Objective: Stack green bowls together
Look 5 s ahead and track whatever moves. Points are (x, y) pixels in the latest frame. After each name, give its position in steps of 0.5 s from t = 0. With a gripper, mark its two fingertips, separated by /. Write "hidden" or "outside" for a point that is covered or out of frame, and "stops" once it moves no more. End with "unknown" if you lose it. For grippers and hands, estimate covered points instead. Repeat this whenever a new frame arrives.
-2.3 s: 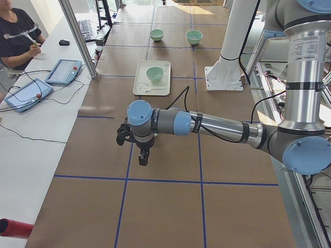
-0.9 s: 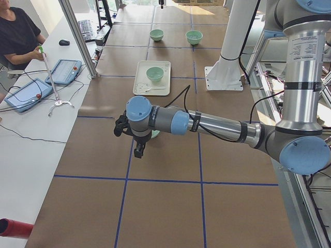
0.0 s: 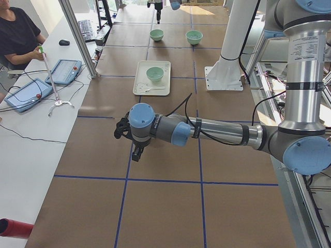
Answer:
green bowl: (157, 35) (157, 35) (157, 35) (157, 35) (156, 40) (154, 49) (153, 57) (154, 62) (155, 67) (155, 68) (154, 69)
robot's right gripper: (159, 27)/(160, 23) (158, 31)/(159, 27) (157, 34)/(158, 30) (158, 37)/(159, 34) (159, 37)/(159, 37) (155, 41)/(155, 41) (155, 60)/(156, 60) (159, 66)/(159, 66) (159, 67)/(159, 67) (159, 68)/(159, 67) (158, 69)/(158, 69)

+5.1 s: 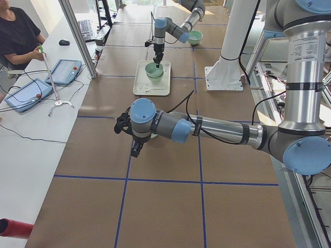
green bowl: (151, 131) (151, 131) (151, 131) (151, 131) (151, 131) (151, 128) (152, 108) (153, 87) (154, 73) stops
robot's left gripper: (137, 153)/(145, 137) (137, 152)/(145, 136) (141, 146)/(146, 130) (145, 141)/(148, 127) (147, 143)/(149, 131) (149, 142)/(150, 136) (148, 123)/(148, 122) (148, 88)/(148, 88) (157, 77)/(157, 77) stops
robot's right gripper: (158, 70)/(158, 69) (158, 71)/(159, 69) (151, 61)/(157, 58) (149, 45)/(154, 43) (149, 43)/(154, 41) (149, 43)/(154, 41) (150, 42)/(154, 40) (151, 38)/(154, 35) stops

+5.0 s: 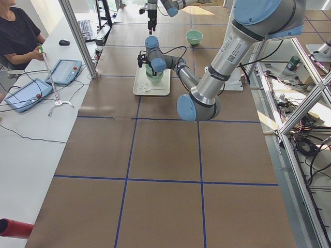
robot's left gripper: (155, 76)/(155, 76) (155, 77)/(155, 77) (155, 78)/(155, 77) (154, 78)/(155, 72) (147, 81)/(149, 70) (136, 107)/(142, 96) (130, 157)/(139, 143) (133, 171)/(141, 153) (138, 174)/(143, 156) (144, 173)/(147, 154) (141, 168)/(146, 150)
robot's right gripper: (151, 37)/(155, 34) (151, 37)/(155, 34) (151, 37)/(155, 34) (151, 37)/(155, 34) (150, 33)/(153, 30) (147, 20)/(148, 17) (150, 10)/(150, 6) (154, 7)/(153, 3) (157, 8)/(157, 4) stops

